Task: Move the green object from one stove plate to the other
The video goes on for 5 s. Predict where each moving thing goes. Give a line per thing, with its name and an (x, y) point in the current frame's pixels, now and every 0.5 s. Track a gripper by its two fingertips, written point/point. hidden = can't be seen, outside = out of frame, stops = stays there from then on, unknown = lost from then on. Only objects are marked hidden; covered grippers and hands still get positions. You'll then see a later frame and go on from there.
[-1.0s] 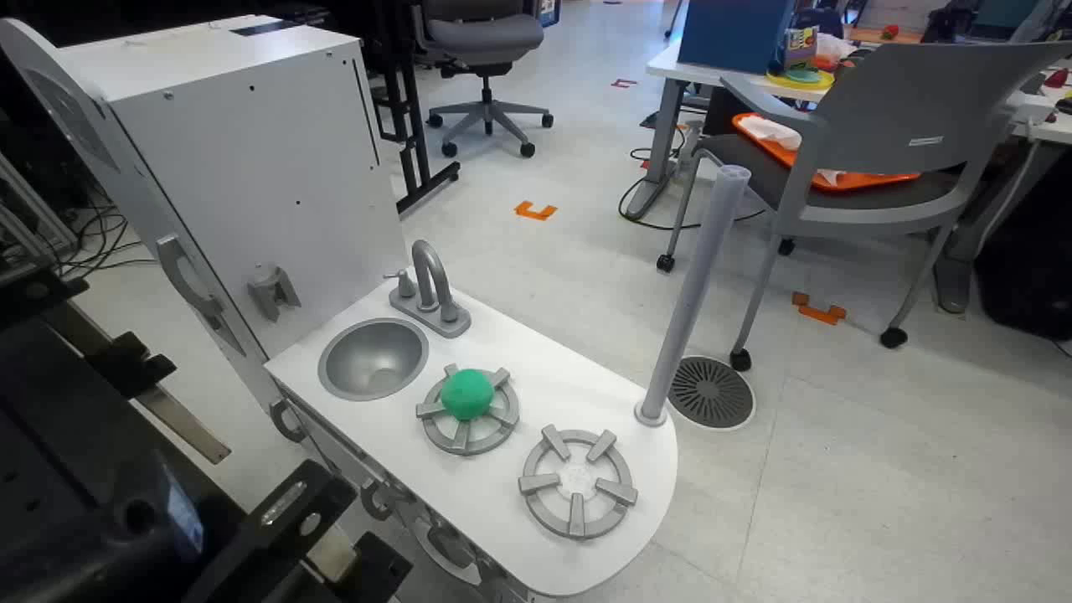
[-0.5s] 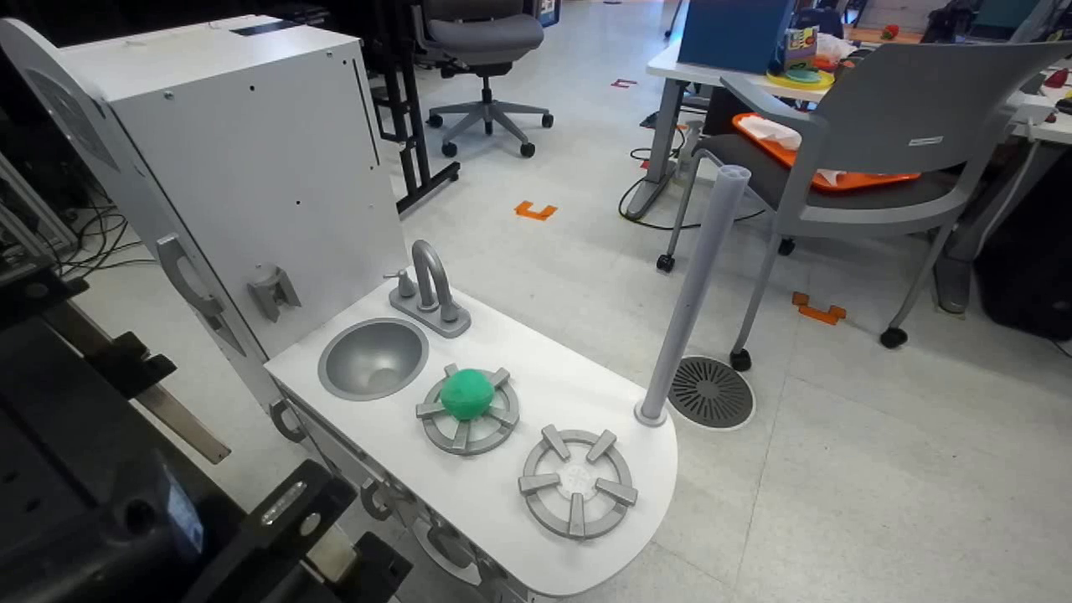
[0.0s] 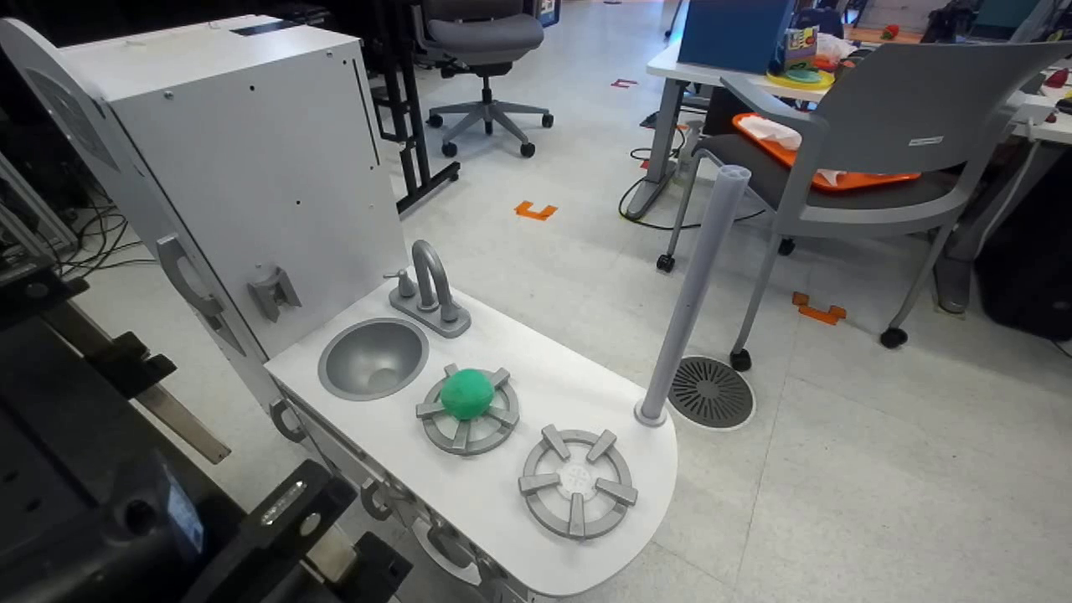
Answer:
green ball: (467, 394) (467, 394) (467, 394) (467, 394) (467, 394) (467, 395) (468, 401) (471, 402) (476, 399) (576, 405) (580, 454)
gripper: outside outside (420, 98)/(391, 66) (481, 268)/(465, 232) (464, 384)/(466, 344) (460, 401)/(477, 366) (466, 406)/(479, 391) (464, 409)/(469, 405) (483, 398)/(488, 395) (583, 405)/(589, 401) (582, 452)/(589, 449)

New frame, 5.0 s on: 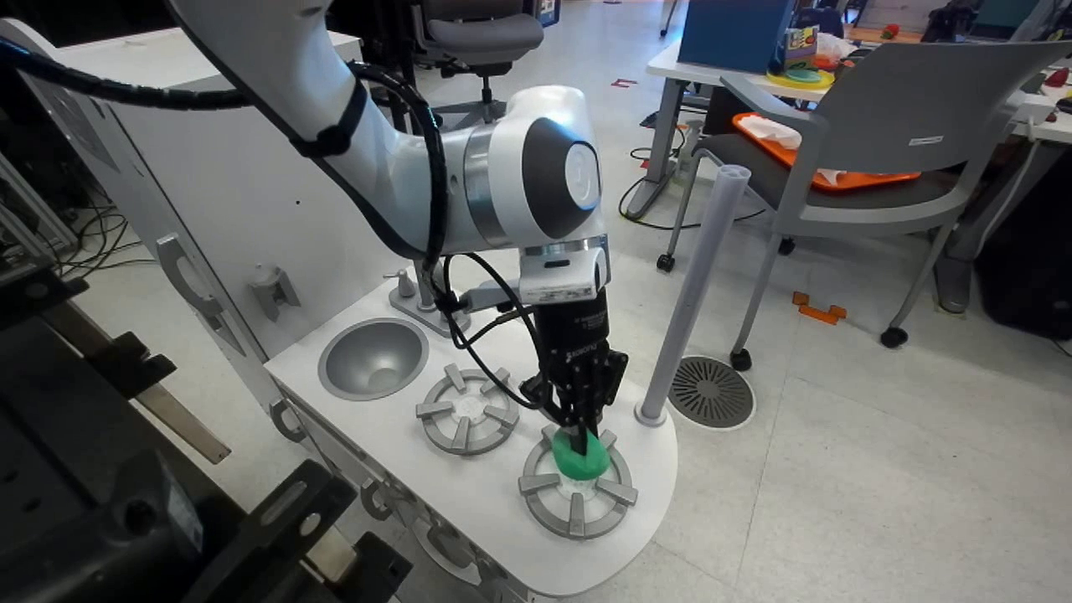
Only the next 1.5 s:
gripper: (582, 452)/(589, 449) (576, 470)/(584, 467) (556, 475)/(592, 458) (521, 454)/(582, 424)

